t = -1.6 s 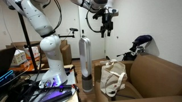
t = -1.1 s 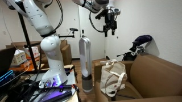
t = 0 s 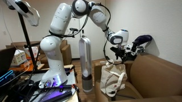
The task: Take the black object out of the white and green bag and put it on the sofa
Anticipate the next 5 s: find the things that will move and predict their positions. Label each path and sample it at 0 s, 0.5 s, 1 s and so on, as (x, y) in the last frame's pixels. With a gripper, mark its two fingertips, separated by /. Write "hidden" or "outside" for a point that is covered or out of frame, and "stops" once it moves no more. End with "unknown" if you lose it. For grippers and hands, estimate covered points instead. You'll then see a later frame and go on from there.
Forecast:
black cloth item: hidden hidden hidden hidden hidden hidden hidden hidden hidden (112, 76) (116, 71)
white and green tote bag: (113, 78) (113, 78) (113, 78) (112, 79) (112, 79) (111, 79) (109, 80) (108, 80) (108, 79) stops
robot gripper: (117, 59)/(124, 61) (114, 64)/(121, 66) (112, 68)/(118, 71) (109, 72)/(116, 75) (107, 76)/(113, 79) (106, 78)/(111, 81) (106, 80)/(110, 83) (106, 82)/(109, 83) (111, 76)/(113, 77) (116, 70)/(117, 70) (121, 61)/(122, 62)

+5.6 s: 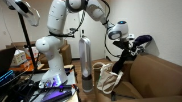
black cloth item: (119, 63) (130, 61) (122, 70) (119, 82) (120, 89) (117, 92) stops
robot gripper: (127, 52)/(128, 52) (131, 44)/(132, 44) (126, 56)/(127, 56) (122, 68)/(124, 68) (120, 75)/(122, 76) (118, 81)/(120, 82) (116, 83)/(120, 85) (115, 85)/(120, 89) (116, 84)/(122, 89) (119, 82)/(126, 87) (118, 72)/(126, 76)

